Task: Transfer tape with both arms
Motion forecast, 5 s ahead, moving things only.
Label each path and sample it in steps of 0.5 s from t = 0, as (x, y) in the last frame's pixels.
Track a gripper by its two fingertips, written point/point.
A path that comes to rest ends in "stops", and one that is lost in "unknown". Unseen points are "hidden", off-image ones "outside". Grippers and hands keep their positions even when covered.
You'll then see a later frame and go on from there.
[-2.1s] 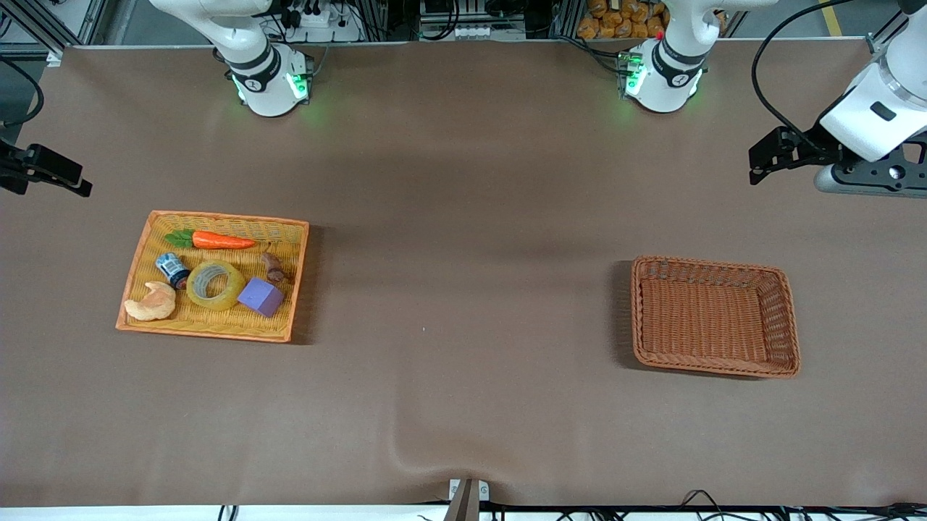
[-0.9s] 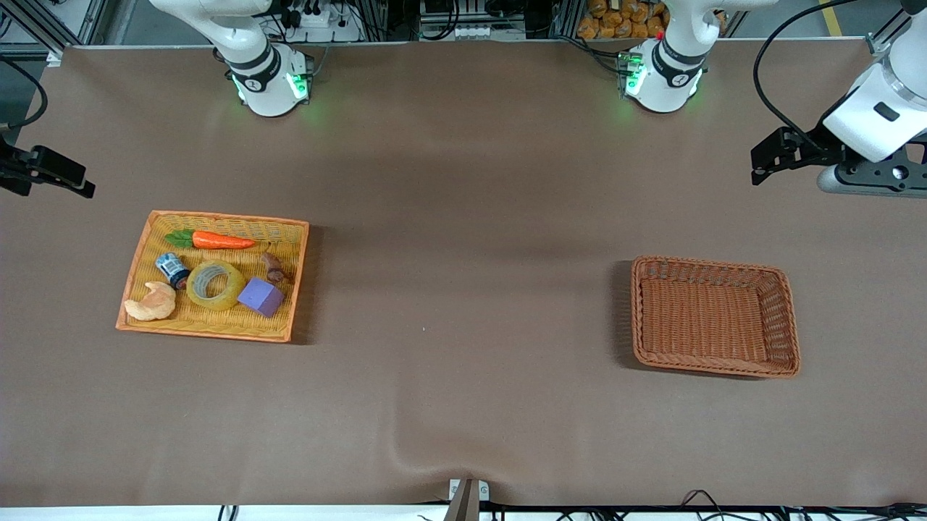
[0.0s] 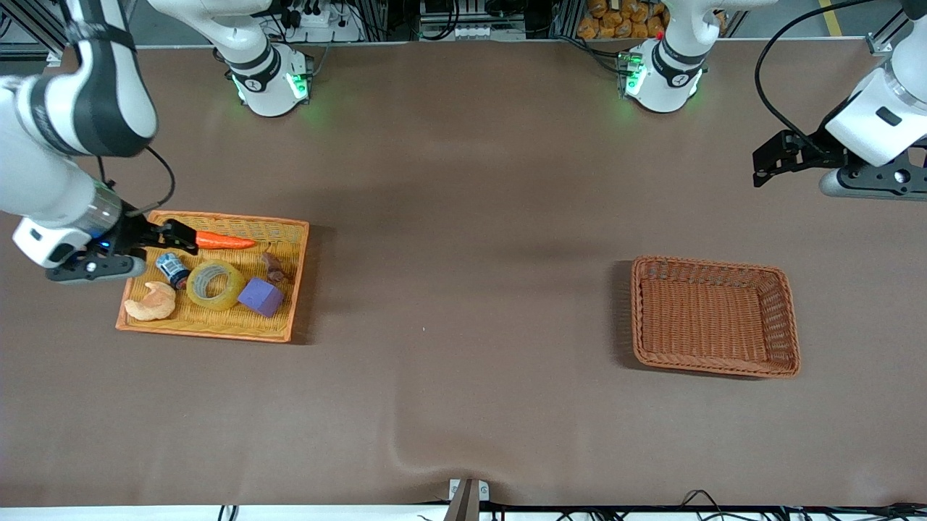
yellow tape roll: (216, 285) (216, 285) (216, 285) (216, 284) (196, 278) (216, 277) (349, 270) (446, 268) (471, 272) stops
robot's left gripper: (757, 183)/(819, 187) (746, 198)/(805, 202) (734, 208)/(791, 212) (734, 210)/(792, 214) (735, 210)/(792, 214) (736, 211)/(793, 215) (716, 226)/(770, 230) (711, 241)/(763, 245) (713, 244)/(764, 247) (723, 266)/(771, 265) (720, 298)/(768, 288)
robot's right gripper: (145, 256)/(193, 250) (188, 270)/(228, 260) (202, 276)/(239, 263) (217, 277)/(238, 268) (216, 269)/(225, 265) (197, 263)/(207, 257) (372, 254)/(383, 251) (482, 268)/(492, 268) (486, 271)/(495, 271) (468, 279)/(500, 281) (378, 308)/(424, 309)

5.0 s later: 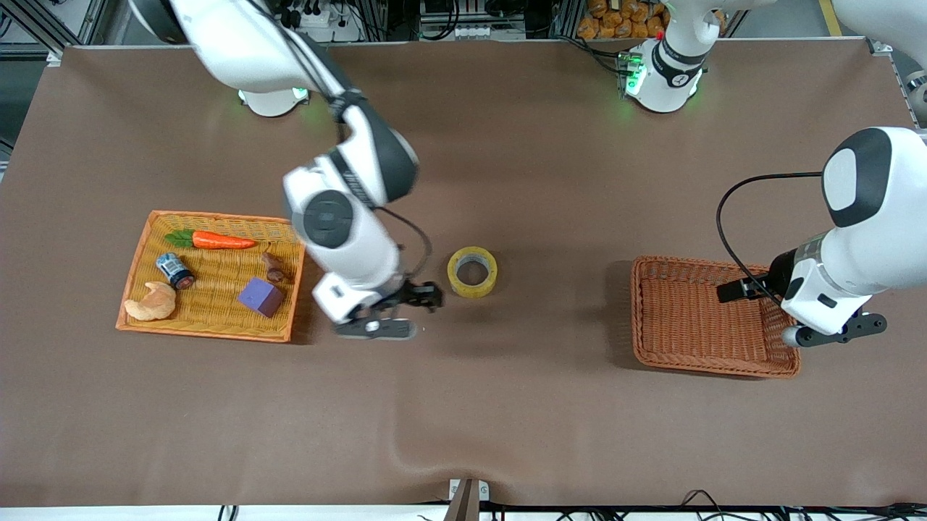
yellow tape roll: (472, 271) (472, 271) (472, 271) (472, 271) (472, 271) (472, 271) (472, 271) (472, 271) (470, 275) (481, 285) (535, 290)
robot's left gripper: (721, 297)/(768, 288) (608, 275)/(656, 269) (494, 254)/(540, 250) (476, 253)/(517, 249) (478, 247)/(517, 246) (471, 265)/(509, 263) (474, 268)/(511, 267) (469, 274)/(506, 271) (478, 278)/(494, 276) (488, 285)/(496, 284) (564, 297)/(574, 294)
robot's right gripper: (384, 307)/(430, 308) (277, 290)/(326, 288) (137, 231)/(187, 232) (79, 202)/(131, 202) (37, 188)/(98, 187) (32, 186)/(93, 187) stops

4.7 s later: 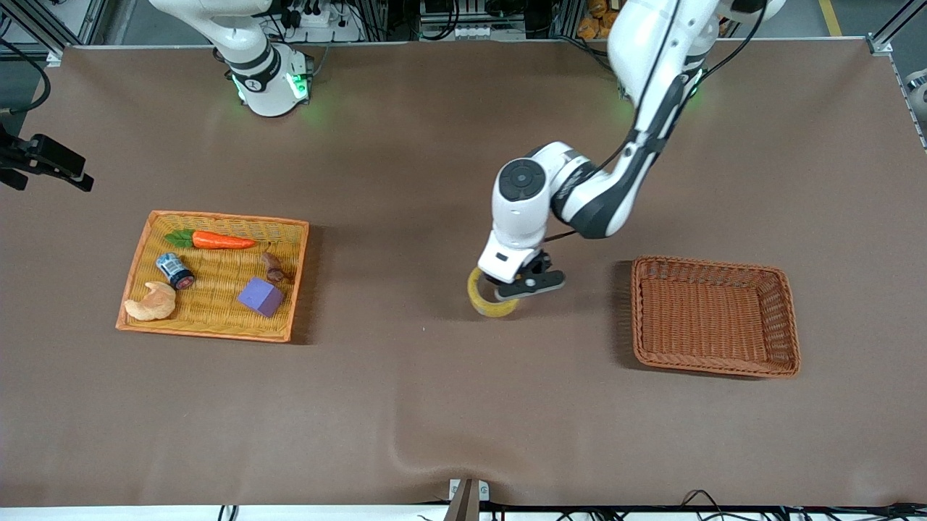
yellow tape roll: (494, 289) (572, 291) (651, 293) (707, 297) stops
robot's left gripper: (513, 286)/(522, 284) (611, 302)/(621, 298) (693, 292)/(703, 288) (728, 296)/(737, 292) (728, 298)/(736, 292) (718, 315)/(748, 296) (720, 313)/(763, 301) (739, 293)/(789, 287) (771, 237)/(827, 235) (783, 186)/(844, 186) (785, 177)/(847, 177)

